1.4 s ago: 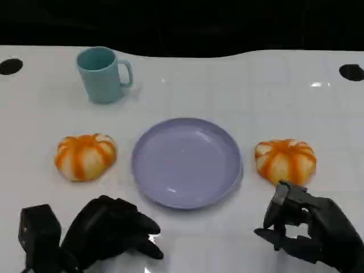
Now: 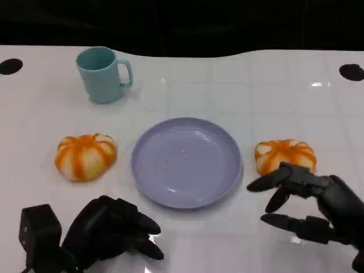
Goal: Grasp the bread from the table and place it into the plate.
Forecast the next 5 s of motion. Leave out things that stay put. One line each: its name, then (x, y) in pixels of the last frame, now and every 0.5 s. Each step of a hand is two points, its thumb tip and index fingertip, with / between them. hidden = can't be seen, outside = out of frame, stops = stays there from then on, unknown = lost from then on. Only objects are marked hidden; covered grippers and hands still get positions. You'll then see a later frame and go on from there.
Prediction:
orange striped bread roll: (285, 163) (285, 163) (285, 163) (285, 163) (285, 163) (287, 159) (291, 153) (289, 142) (257, 128) (212, 137) (195, 154)
right robot hand: (261, 218)/(247, 188) (276, 208)/(259, 154) (282, 199)/(263, 139) (284, 197)/(263, 138) (284, 194)/(264, 138) (282, 183)/(264, 136) (278, 177)/(265, 144) (273, 167)/(265, 143) (242, 154)/(236, 131) (202, 163)/(192, 140) (188, 174)/(173, 148)

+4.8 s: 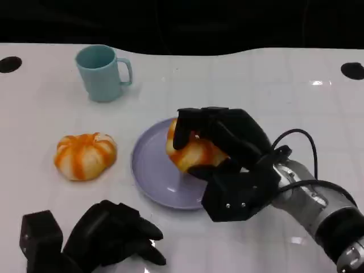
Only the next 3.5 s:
orange striped bread roll: (196, 146) (192, 169) (190, 176) stops
right robot hand: (188, 170)/(177, 148) (188, 175)/(168, 139) (196, 181)/(174, 132) (212, 188)/(191, 141) (232, 201)/(223, 176) (247, 222)/(251, 213) (258, 242)/(269, 237) (255, 239)/(267, 236)

